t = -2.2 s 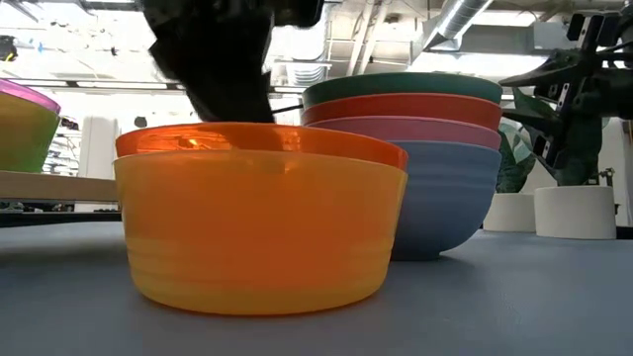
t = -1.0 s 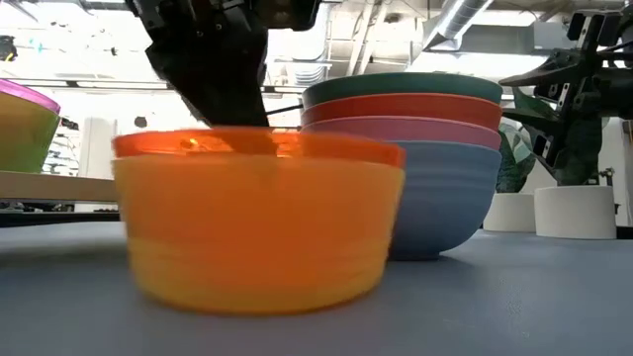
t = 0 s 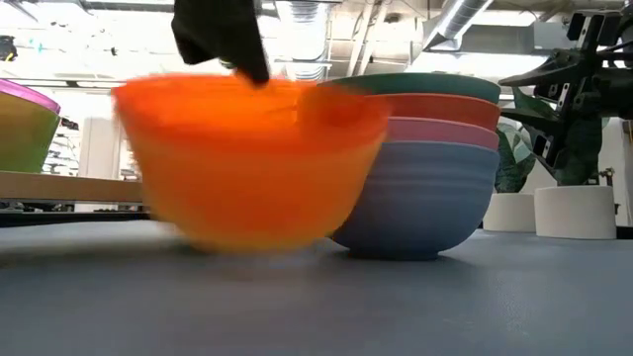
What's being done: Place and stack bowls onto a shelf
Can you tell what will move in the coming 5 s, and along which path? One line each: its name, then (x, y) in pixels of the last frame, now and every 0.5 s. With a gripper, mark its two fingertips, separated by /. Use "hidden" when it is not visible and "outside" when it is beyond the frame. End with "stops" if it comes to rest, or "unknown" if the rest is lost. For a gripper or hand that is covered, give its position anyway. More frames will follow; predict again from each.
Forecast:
translucent orange bowl: (250, 154) (231, 101) (193, 144) (151, 203) (151, 203) (158, 205) (209, 150) (252, 60) (296, 24) (286, 23) (217, 12)
translucent yellow bowl: (251, 182) (233, 130) (193, 173) (150, 229) (150, 229) (156, 231) (209, 177) (252, 81) (296, 41) (246, 189) (170, 228)
robot's left gripper: (266, 76)/(266, 76) (289, 3)/(289, 3) (269, 40)/(269, 39) (254, 158)/(243, 141) (261, 176)/(248, 160) (257, 185)/(256, 184) (265, 149)/(265, 149) (268, 97)/(268, 97) (310, 33)/(310, 33) (286, 19)/(286, 19) outside

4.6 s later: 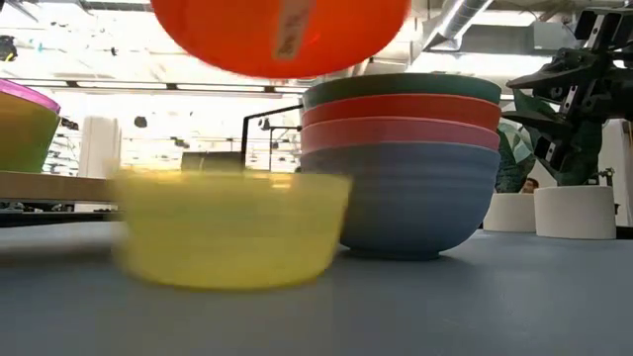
translucent orange bowl: (281, 24) (201, 9) (83, 19) (40, 30) (33, 36) (27, 62) (21, 93) (17, 97) (16, 103) stops
translucent yellow bowl: (231, 227) (155, 228) (139, 228) stops
robot's left gripper: (276, 30)/(276, 30) outside (82, 10)/(82, 10) (13, 17)/(13, 17) (5, 17)/(5, 17) outside outside outside (138, 18)/outside (250, 148)/(242, 120) (231, 191)/(214, 176)

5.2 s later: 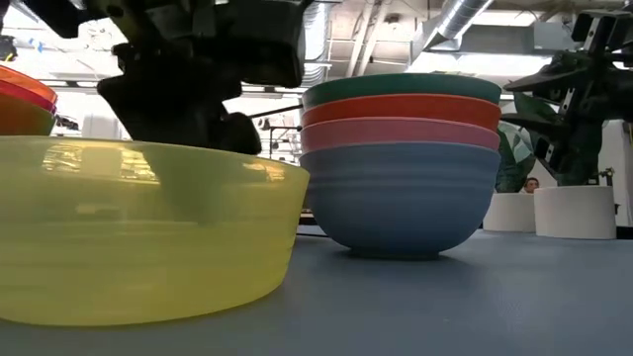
translucent yellow bowl: (139, 228) (196, 97) (188, 4) (102, 2) (31, 44) (15, 71) (13, 90) stops
robot's left gripper: (205, 224)/(194, 218) (253, 151)/(253, 151) outside outside outside outside outside (24, 55)/(13, 26) outside (337, 86)/(354, 70) (344, 121)/(361, 109)

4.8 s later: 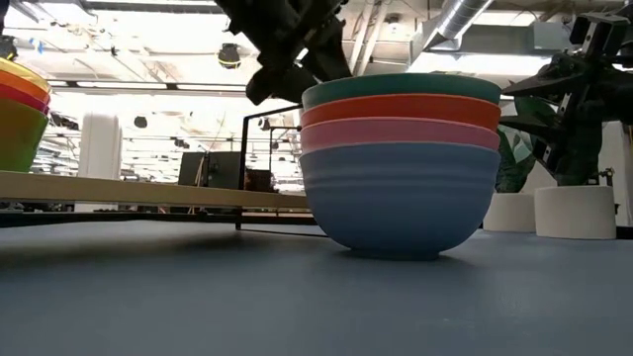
green ribbed bowl: (402, 135) (401, 134) (397, 131) (408, 61) (315, 65) (248, 98) (228, 142) (220, 142) (219, 145) stops
red ribbed bowl: (401, 155) (401, 154) (398, 151) (395, 150) (391, 146) (395, 150) stops
robot's left gripper: (341, 113)/(357, 101) (341, 135)/(356, 124) (344, 132)/(350, 127) (369, 91)/(370, 91) (283, 84)/(283, 84) (218, 105)/(218, 105) (195, 152)/(195, 152) (188, 142)/(188, 142) (185, 143)/(193, 140) (217, 77)/(232, 61) (323, 50)/(339, 27)

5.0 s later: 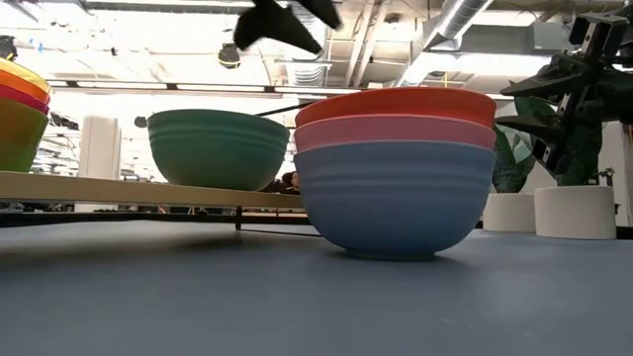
red ribbed bowl: (395, 150) (395, 150) (395, 150) (395, 150) (401, 150) (400, 146) (439, 51) (329, 16) (256, 23) (220, 73) (213, 102)
pink ribbed bowl: (395, 174) (395, 174) (395, 174) (395, 174) (399, 174) (399, 173) (413, 169) stops
blue ribbed bowl: (395, 197) (395, 197) (395, 197) (395, 197) (398, 197) (399, 197) (413, 195) stops
robot's left gripper: (323, 50)/(339, 27) (379, 93)/(398, 78) (348, 141)/(365, 133) (340, 155)/(356, 148) (351, 148)/(358, 145) (357, 142)/(357, 142) (385, 85)/(385, 85) outside (233, 15)/(233, 15) (201, 93)/(201, 93) (195, 113)/(195, 113)

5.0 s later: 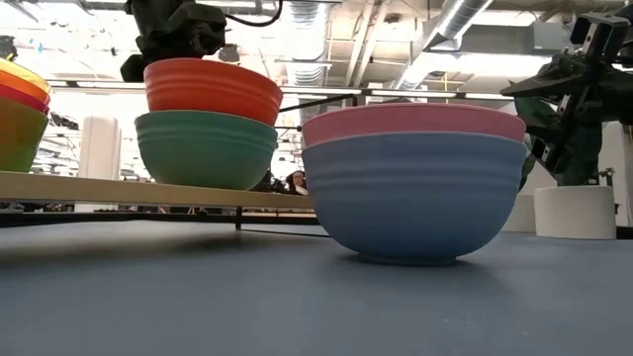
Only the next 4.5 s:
red ribbed bowl: (213, 102) (216, 108) (219, 109) (216, 129) stops
robot's left gripper: (195, 113)/(195, 113) (197, 113)/(197, 113) (199, 115)/(199, 115) (198, 118)/(198, 118) (194, 115)/(205, 108) (294, 17)/outside (377, 87)/(397, 65) (391, 140)/(410, 131) (367, 168)/(381, 164) (372, 156)/(380, 154)

